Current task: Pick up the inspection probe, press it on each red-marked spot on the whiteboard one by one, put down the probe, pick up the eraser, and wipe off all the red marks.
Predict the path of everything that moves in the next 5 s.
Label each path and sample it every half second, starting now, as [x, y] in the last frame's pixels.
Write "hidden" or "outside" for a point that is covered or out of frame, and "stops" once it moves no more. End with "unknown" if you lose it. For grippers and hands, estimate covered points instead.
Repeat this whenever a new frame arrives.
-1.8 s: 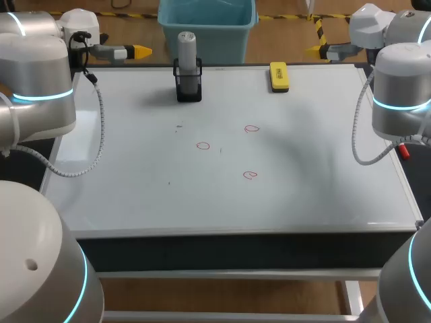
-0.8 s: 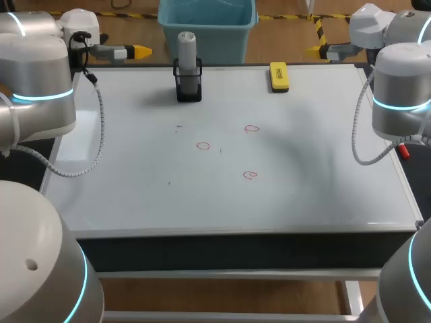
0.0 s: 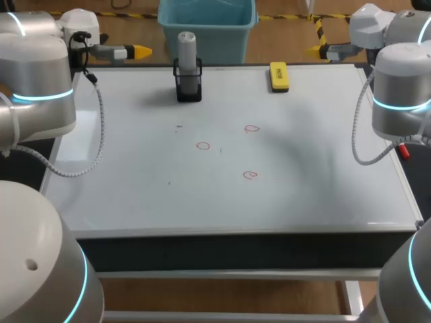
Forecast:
robot's left gripper: [127, 43] [127, 43] [127, 43] [127, 43] [129, 43] [146, 46] [159, 48] [175, 47] [189, 48] [195, 48] [199, 49]

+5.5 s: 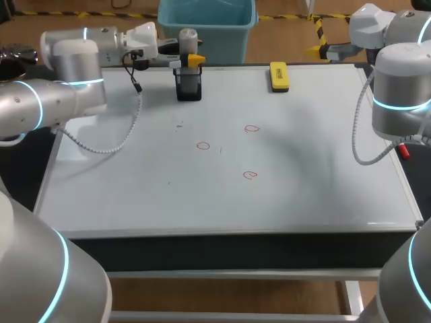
grey cylindrical probe: [189, 61] [188, 52] [185, 41] [172, 32] [153, 38] [145, 50] [137, 62] [133, 69] stops
robot's left gripper: [199, 49] [197, 44] [197, 26] [184, 14] [156, 27] [141, 45] [139, 51] stops
robot's right gripper: [326, 36] [326, 36] [326, 36] [326, 36] [326, 36] [326, 36] [326, 36] [326, 36] [326, 36] [323, 38] [306, 44]

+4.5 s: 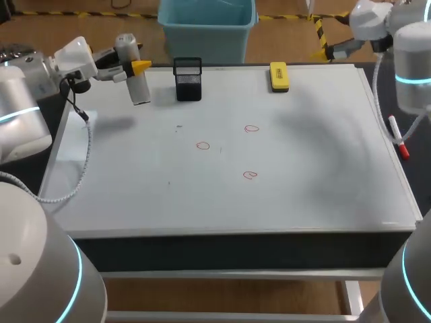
robot's right gripper: [323, 38] [306, 44] [287, 53] [283, 64] [281, 62] [276, 63] [283, 71] [282, 75] stops

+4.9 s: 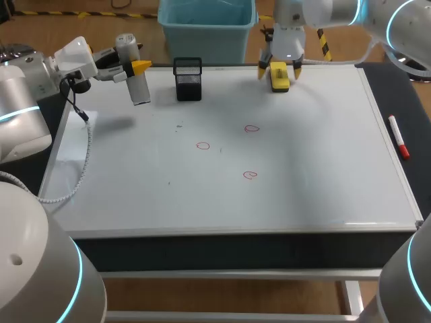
grey cylindrical probe: [133, 69] [133, 69] [133, 69] [133, 69] [133, 69] [133, 69] [138, 70] [152, 73] [171, 80] [190, 94] [196, 106]
yellow whiteboard eraser: [279, 77] [291, 78] [302, 79] [313, 80] [326, 92] [333, 98] stops
robot's left gripper: [140, 53] [140, 53] [140, 53] [140, 53] [140, 53] [140, 53] [140, 53] [150, 55] [183, 65] [203, 81] [208, 93]
robot's right gripper: [279, 77] [282, 77] [290, 75] [314, 82] [329, 96] [335, 100] stops

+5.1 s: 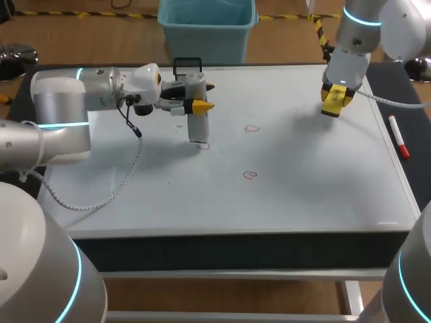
grey cylindrical probe: [197, 107] [199, 112] [199, 114] [199, 115] [196, 106] [188, 93] [161, 76] [139, 72] [130, 71] [128, 70] [125, 70]
yellow whiteboard eraser: [335, 100] [335, 100] [335, 100] [335, 100] [335, 100] [335, 100] [335, 100] [335, 100] [329, 101] [320, 104] [311, 107]
robot's left gripper: [208, 94] [210, 100] [210, 102] [210, 102] [210, 102] [199, 79] [171, 60] [146, 58] [135, 58] [132, 56] [132, 56]
robot's right gripper: [336, 101] [336, 101] [336, 101] [336, 101] [336, 101] [336, 101] [336, 101] [336, 101] [336, 101] [336, 101] [322, 104]

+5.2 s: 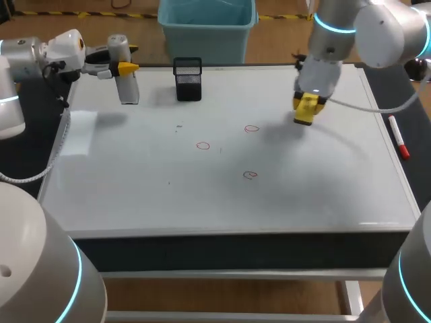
yellow whiteboard eraser: [307, 108] [262, 120] [224, 129] [205, 136] [201, 143] [202, 146] [207, 145] [218, 143] [234, 130] [273, 113] [317, 103]
robot's right gripper: [306, 109] [260, 123] [218, 130] [204, 139] [201, 144] [201, 147] [205, 147] [219, 143] [230, 133] [271, 114] [319, 104]

